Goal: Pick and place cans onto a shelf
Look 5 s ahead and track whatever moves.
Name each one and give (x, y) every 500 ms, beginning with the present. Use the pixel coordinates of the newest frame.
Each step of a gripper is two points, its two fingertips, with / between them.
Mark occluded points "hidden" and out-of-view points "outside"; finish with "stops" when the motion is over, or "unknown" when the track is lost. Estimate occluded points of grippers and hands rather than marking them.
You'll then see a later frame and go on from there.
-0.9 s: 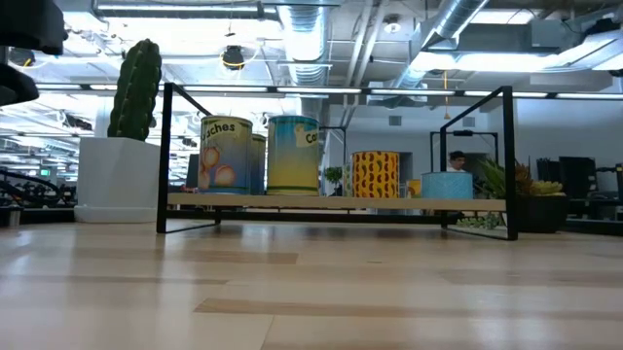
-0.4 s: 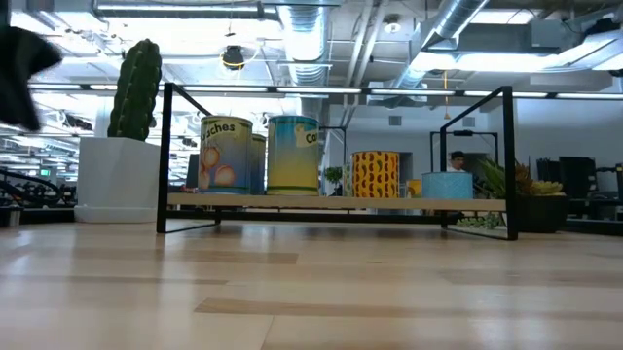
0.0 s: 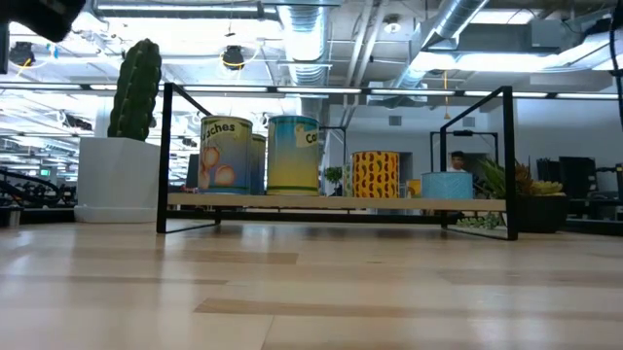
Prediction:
robot's left gripper: outside (118, 5)/outside (172, 47)/(160, 36) (153, 42)/(142, 31) (130, 21)/(117, 8) (139, 26)/(127, 13) (148, 43)/(137, 32) (143, 47)/(132, 36) (143, 49)/(132, 38) (139, 50)/(126, 42) (158, 81)/(150, 74)
robot's right gripper: outside outside outside outside/(620, 12) outside (570, 26)/(562, 31) (506, 78)/(502, 81) stops

